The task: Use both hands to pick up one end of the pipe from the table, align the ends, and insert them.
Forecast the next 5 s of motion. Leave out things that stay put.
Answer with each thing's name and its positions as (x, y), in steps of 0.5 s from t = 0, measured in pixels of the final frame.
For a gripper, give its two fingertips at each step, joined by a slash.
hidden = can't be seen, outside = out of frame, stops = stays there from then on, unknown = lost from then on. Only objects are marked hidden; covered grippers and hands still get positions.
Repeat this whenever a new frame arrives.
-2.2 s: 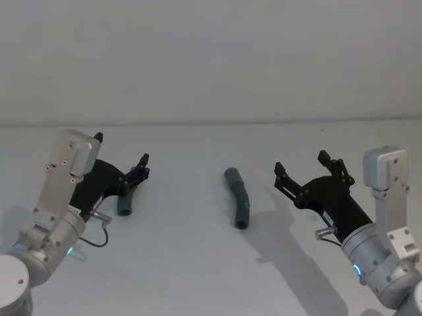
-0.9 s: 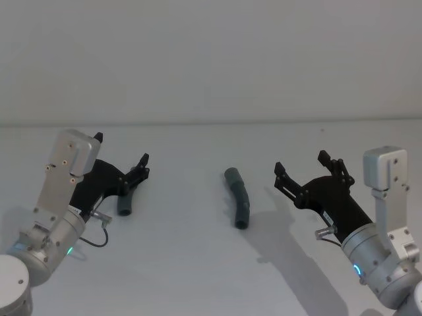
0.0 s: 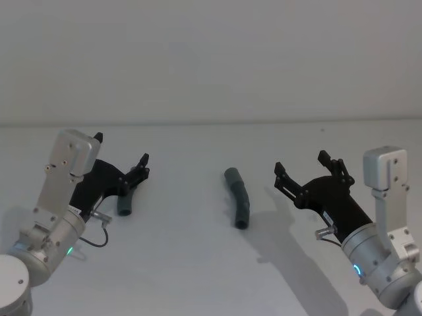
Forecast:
robot's left gripper: (102, 135)/(145, 156) (102, 135)/(145, 156) (102, 135)/(145, 156) (103, 136)/(145, 157) (105, 141)/(146, 160) (105, 150)/(147, 166) (98, 163)/(140, 179) (97, 166)/(137, 181) (106, 172)/(144, 184) (114, 174)/(152, 186) (113, 175)/(150, 187)

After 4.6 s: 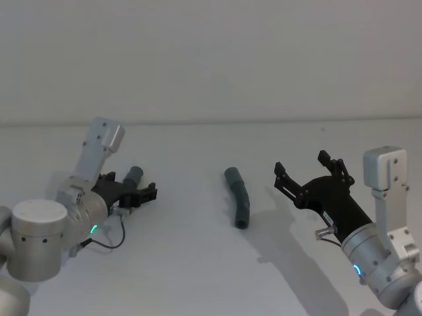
robot's left gripper: (114, 175)/(152, 186) (113, 175)/(150, 186) (113, 174)/(147, 185) (121, 176)/(138, 182) stops
robot's right gripper: (277, 165)/(320, 153) (277, 165)/(320, 153) (277, 165)/(320, 153) (277, 165)/(320, 152) (277, 165)/(320, 153) (275, 164)/(318, 151) (255, 158)/(296, 144) (227, 162)/(265, 147) (220, 174)/(257, 159) (219, 185)/(255, 170) (219, 192)/(254, 178)

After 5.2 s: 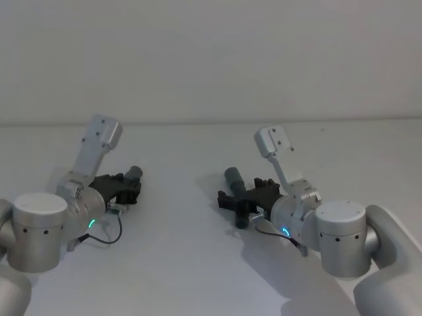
dark green pipe with white connector: (129, 187) (129, 187) (129, 187) (130, 186) (144, 162) (160, 143) (169, 152) (168, 156) (172, 162) (175, 174) (175, 181)
dark green bent pipe: (239, 197) (239, 197) (240, 196) (241, 196) (241, 196) (245, 195) (270, 186) (282, 188) (285, 190) (288, 189) (290, 189)
robot's left gripper: (123, 177)/(135, 181) (123, 177)/(135, 181) (123, 177)/(135, 181) (124, 175)/(136, 179) (140, 150)/(152, 155) (159, 133)/(170, 141) (172, 141)/(181, 152) (172, 146)/(179, 157) (178, 148)/(185, 160) (183, 162)/(188, 175) (184, 172)/(189, 186)
robot's right gripper: (220, 194)/(255, 181) (225, 194)/(251, 184) (233, 191)/(243, 187) (234, 192)/(243, 188) (234, 192)/(243, 188) (239, 190)/(248, 186) (258, 182)/(267, 176) (272, 185)/(280, 177) (276, 190)/(281, 180) (276, 189)/(280, 178) (281, 190)/(284, 178)

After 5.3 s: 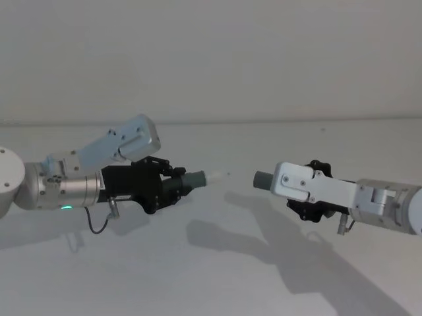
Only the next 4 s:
dark green bent pipe: (292, 189) (284, 189) (276, 190) (269, 190) (262, 185) (256, 180) (254, 179) stops
robot's right gripper: (281, 191)/(283, 179) (273, 193)/(274, 180) (266, 195)/(267, 182) (260, 195)/(260, 182) (252, 190)/(252, 177) (246, 186)/(246, 173) (243, 184)/(242, 172) stops

